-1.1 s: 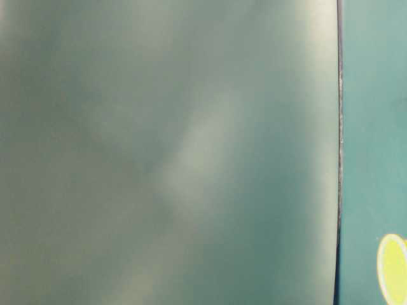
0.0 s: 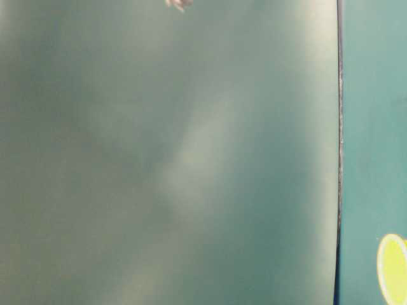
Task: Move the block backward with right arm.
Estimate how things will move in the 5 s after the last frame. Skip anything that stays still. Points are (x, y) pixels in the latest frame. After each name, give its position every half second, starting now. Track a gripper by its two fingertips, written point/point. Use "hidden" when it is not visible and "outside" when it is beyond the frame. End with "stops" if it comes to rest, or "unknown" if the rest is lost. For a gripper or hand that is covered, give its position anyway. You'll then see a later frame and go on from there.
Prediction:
orange block: hidden hidden hidden hidden hidden hidden (337, 66) (302, 74) (267, 82) (260, 90) (254, 97)
black robot gripper: (182, 11)/(169, 6) (277, 45)/(266, 55) (404, 64)/(380, 72) outside outside outside (341, 73)/(320, 81) (305, 81)/(293, 86) (269, 89)/(265, 92) (262, 97)/(259, 98) (255, 105)/(253, 104)

